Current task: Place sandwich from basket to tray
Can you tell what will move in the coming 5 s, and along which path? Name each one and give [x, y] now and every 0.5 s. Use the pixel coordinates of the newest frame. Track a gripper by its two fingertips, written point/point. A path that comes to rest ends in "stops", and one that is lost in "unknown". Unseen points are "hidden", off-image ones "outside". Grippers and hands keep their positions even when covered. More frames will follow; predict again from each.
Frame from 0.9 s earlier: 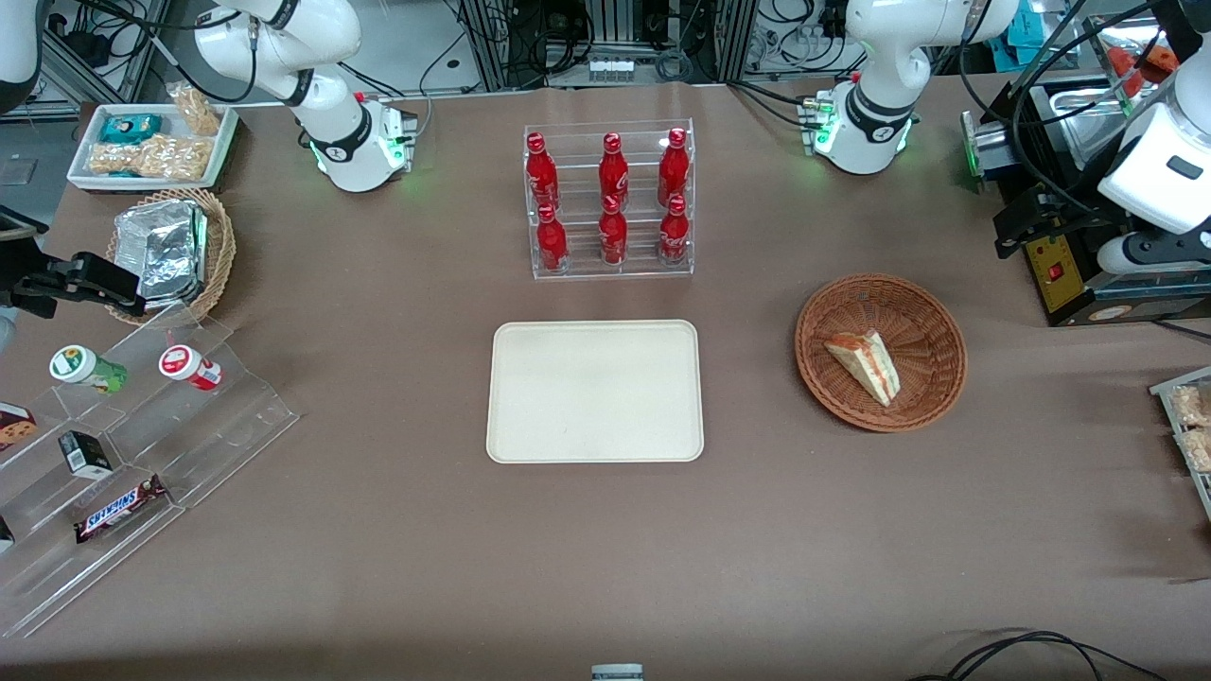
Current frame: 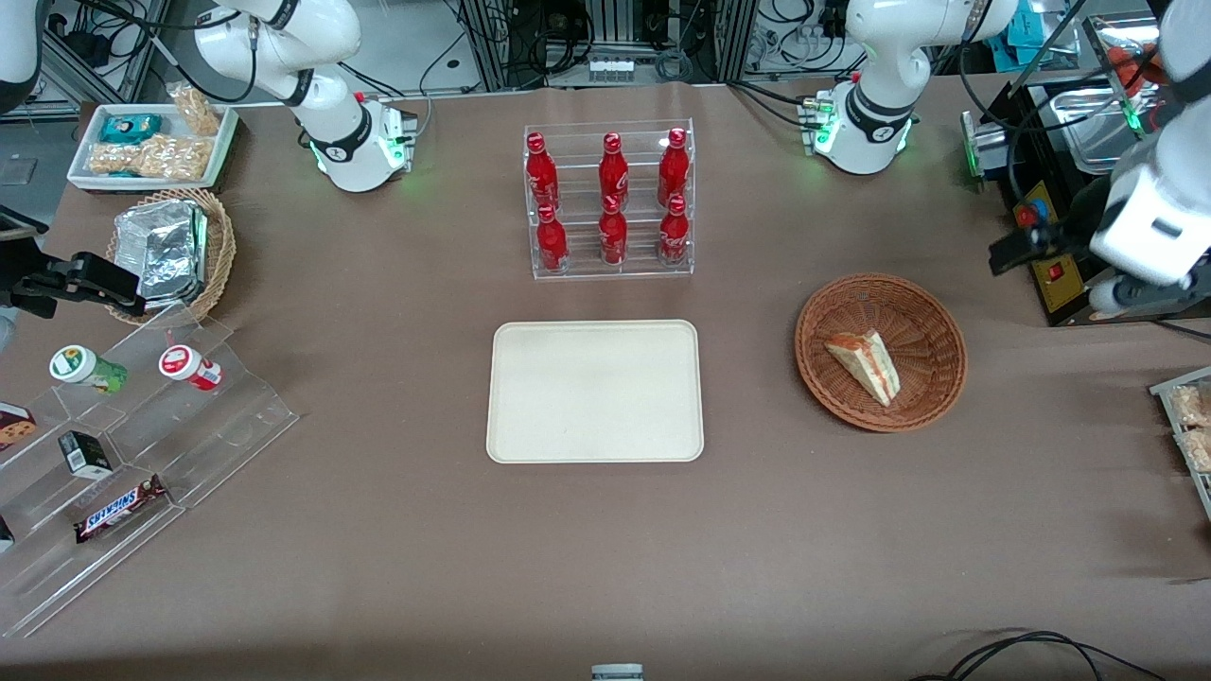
wrapped triangular sandwich: [865, 365] [865, 365] [865, 365] [865, 365] [864, 365] [859, 368] [840, 358] [680, 363] [621, 376] [605, 379] [605, 378]
gripper: [996, 267]/[1070, 253] [934, 333]/[986, 306] [902, 361]/[936, 325] [879, 369]/[910, 332] [851, 375]/[882, 340] [854, 368]/[869, 352] [835, 342]/[845, 337] [673, 335]/[681, 334] [616, 361]/[625, 361] [598, 373]/[627, 370] [637, 377]/[694, 363]

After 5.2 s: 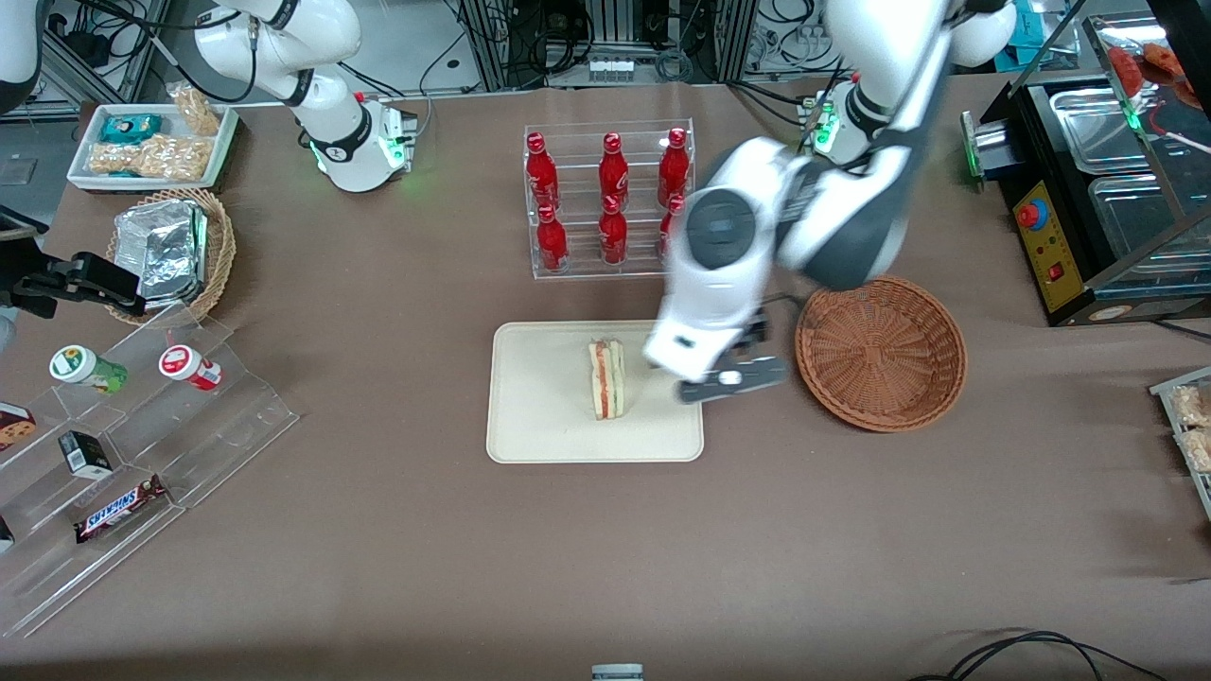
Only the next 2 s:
gripper: [676, 367]/[736, 351] [890, 323]/[959, 306] [972, 310]/[1043, 292] [1005, 272]/[1081, 256] [984, 245]/[1061, 232]

